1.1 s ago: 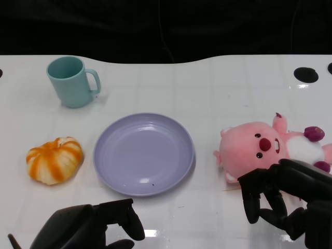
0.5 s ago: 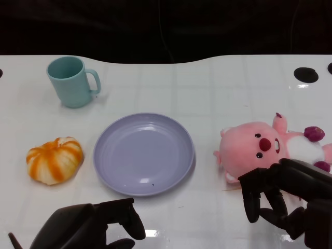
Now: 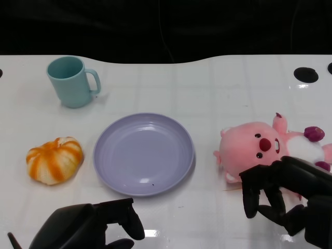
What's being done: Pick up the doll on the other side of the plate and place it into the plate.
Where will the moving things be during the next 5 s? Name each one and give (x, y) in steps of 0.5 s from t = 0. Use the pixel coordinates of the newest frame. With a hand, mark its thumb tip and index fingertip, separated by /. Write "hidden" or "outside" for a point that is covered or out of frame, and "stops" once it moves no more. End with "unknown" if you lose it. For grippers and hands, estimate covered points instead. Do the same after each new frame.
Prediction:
pink plush doll: (272, 153) (272, 153) (272, 153) (272, 153) (272, 153) (270, 151) (269, 150) (267, 150) (259, 146) (240, 134) (187, 124)
left robot hand: (132, 242)/(141, 238) (131, 242)/(141, 239) (132, 243)/(141, 239) (132, 243)/(141, 240) (133, 243)/(142, 240) (134, 246)/(144, 242) (136, 247)/(145, 244) (137, 246)/(147, 243) (139, 246)/(149, 242) (140, 248)/(150, 244) (143, 248)/(155, 248)
right robot hand: (258, 208)/(250, 216) (243, 197)/(217, 174) (252, 188)/(227, 154) (261, 180)/(237, 134) (270, 171)/(246, 114) (260, 167)/(241, 115) (252, 165)/(236, 119) (246, 163)/(233, 129) (239, 165)/(227, 125) (224, 155)/(210, 114) (175, 145)/(157, 104)

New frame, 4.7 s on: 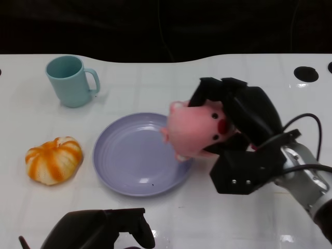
pink plush doll: (219, 127) (165, 122) (150, 132) (145, 139) (142, 142) (143, 138) (144, 133) stops
left robot hand: (140, 248)/(152, 247) (145, 248)/(157, 248) (145, 248)/(157, 248) (144, 248)/(156, 248) (144, 248)/(156, 246) (145, 247)/(156, 244) (145, 247)/(155, 243) (142, 246)/(152, 242) (135, 247)/(145, 244) stops
right robot hand: (204, 149)/(189, 107) (156, 143)/(135, 102) (147, 155)/(115, 114) (149, 155)/(115, 104) (159, 155)/(122, 94) (188, 166)/(152, 102) (222, 184)/(196, 145) (245, 196)/(229, 192) (259, 205)/(250, 212) (263, 207)/(255, 216) (264, 209)/(257, 217)

